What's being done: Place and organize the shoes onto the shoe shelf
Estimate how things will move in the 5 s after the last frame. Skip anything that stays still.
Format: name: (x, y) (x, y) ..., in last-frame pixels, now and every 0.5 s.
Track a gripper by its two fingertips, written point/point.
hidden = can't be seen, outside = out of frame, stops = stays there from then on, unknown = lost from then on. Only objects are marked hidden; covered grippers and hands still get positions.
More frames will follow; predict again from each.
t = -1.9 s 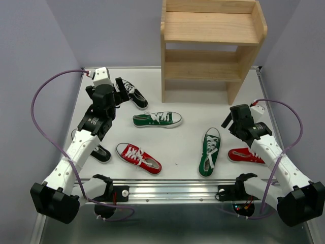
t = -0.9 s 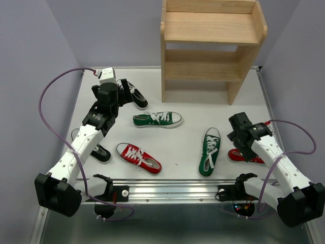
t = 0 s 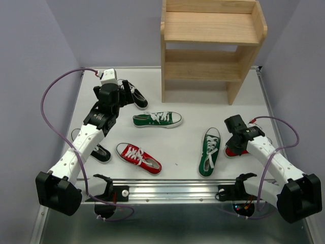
red sneaker: (248, 147) (227, 132) (207, 117) (207, 120) (207, 123) (207, 123) (200, 123) (194, 119) (191, 103) (195, 90) (203, 80)
green sneaker: (210, 152) (207, 150) (204, 149) stops
robot's right gripper: (232, 150)/(232, 150) (207, 138)/(208, 138) (200, 138)/(201, 138) (195, 139)/(207, 136) (197, 134)/(210, 134) (206, 134)/(206, 134) (206, 131)/(206, 131) (205, 132)/(205, 132) (204, 112)/(204, 112) (206, 98)/(207, 98) (209, 91)/(210, 91)

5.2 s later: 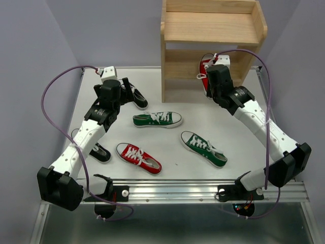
red sneaker: (208, 76) (215, 66) (216, 64) (214, 64) stops
red sneaker: (139, 158) (139, 158) (139, 158) (139, 158) (139, 158) (139, 158) (139, 158) (139, 158) (139, 158) (143, 158) (162, 134)
robot's left gripper: (111, 96)/(129, 92) (111, 96)/(128, 92) (109, 96)/(127, 92) (108, 97)/(126, 93) (108, 97)/(126, 93) (108, 98)/(126, 93) (106, 88)/(125, 83) (95, 83)/(114, 76) (95, 85)/(114, 77) stops
robot's right gripper: (213, 87)/(214, 87) (217, 76)/(218, 76) (219, 74)/(219, 74) (217, 73)/(217, 73) (215, 73)/(216, 73) (208, 71)/(225, 73) (186, 112)/(201, 106) (156, 162)/(167, 148) (151, 170)/(159, 158) (157, 161)/(158, 161) (177, 142)/(178, 141)

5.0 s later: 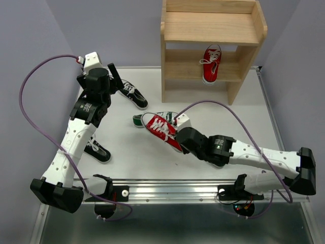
red sneaker: (164, 132) (190, 121) (212, 112) (234, 101) (232, 94) (230, 91) (229, 89) (229, 84) (228, 78) (230, 69) (231, 67)
robot's right gripper: (180, 140)/(180, 140) (204, 130)/(205, 130) (221, 130)/(221, 130) (239, 120)/(239, 120) (234, 113)/(234, 113) (229, 111)/(229, 111) (232, 109)/(232, 109) (234, 101)/(235, 101) (232, 93)/(232, 93) (233, 83)/(234, 83) (233, 79)/(234, 79)

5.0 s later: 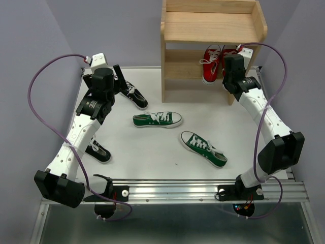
green sneaker: (157, 120) (157, 120) (157, 120) (157, 120) (157, 120) (157, 120) (160, 120) (167, 123) (170, 126) stops
robot's left gripper: (102, 85)/(120, 80) (101, 85)/(120, 80) (101, 85)/(120, 80) (101, 86)/(120, 80) (103, 89)/(121, 83) (117, 104)/(134, 101) (134, 118)/(149, 117) (159, 140)/(175, 141) (154, 134)/(170, 139) (161, 136)/(172, 140) (167, 138)/(167, 138)
robot's right gripper: (233, 79)/(234, 79) (233, 76)/(233, 76) (228, 68)/(238, 71) (231, 64)/(244, 69) (219, 83)/(235, 87) (191, 116)/(207, 113) (193, 114)/(210, 112) (194, 114)/(211, 112) (196, 115)/(213, 114) stops

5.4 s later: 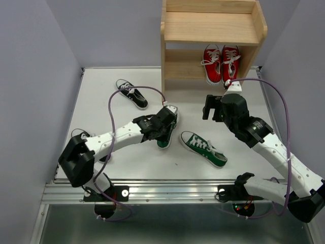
green sneaker: (168, 127) (168, 128) (162, 134) (160, 136) (160, 136) (159, 137) (159, 137) (159, 137) (158, 137) (161, 124) (169, 104)
robot's left gripper: (165, 137)/(165, 137) (165, 135)/(165, 135) (157, 144)/(157, 144) (154, 147)/(167, 150) (154, 149)/(167, 151) (160, 149)/(160, 149) (149, 149)/(165, 150) (156, 150)/(160, 150) (157, 147)/(157, 147) (159, 134)/(159, 134) (165, 113)/(165, 113)
robot's right gripper: (203, 109)/(223, 109) (215, 101)/(235, 104) (214, 101)/(234, 105) (211, 102)/(231, 105) (209, 102)/(228, 105) (207, 102)/(226, 104) (206, 103)/(226, 104) (207, 104)/(227, 107) (208, 105)/(227, 107) (208, 105)/(227, 107) (215, 102)/(234, 107)

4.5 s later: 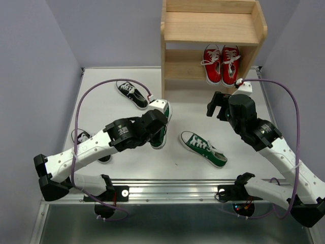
green sneaker: (160, 125) (169, 104) (174, 85) (175, 75) (175, 69) (175, 65) stops
robot's left gripper: (159, 133)/(159, 133) (165, 113)/(165, 113) (179, 91)/(179, 91) (176, 78)/(176, 78) (179, 74)/(179, 74) (178, 70)/(178, 70) (180, 70)/(180, 70) (174, 66)/(184, 71) (177, 74)/(191, 80) (160, 100)/(174, 105) (148, 101)/(163, 104)
robot's right gripper: (208, 105)/(227, 107) (215, 102)/(234, 107) (218, 101)/(237, 107) (217, 101)/(237, 107) (216, 101)/(235, 107) (214, 103)/(232, 109) (213, 104)/(231, 110) (211, 106)/(229, 110) (200, 124)/(219, 123) (198, 143)/(216, 141) (203, 152)/(204, 152)

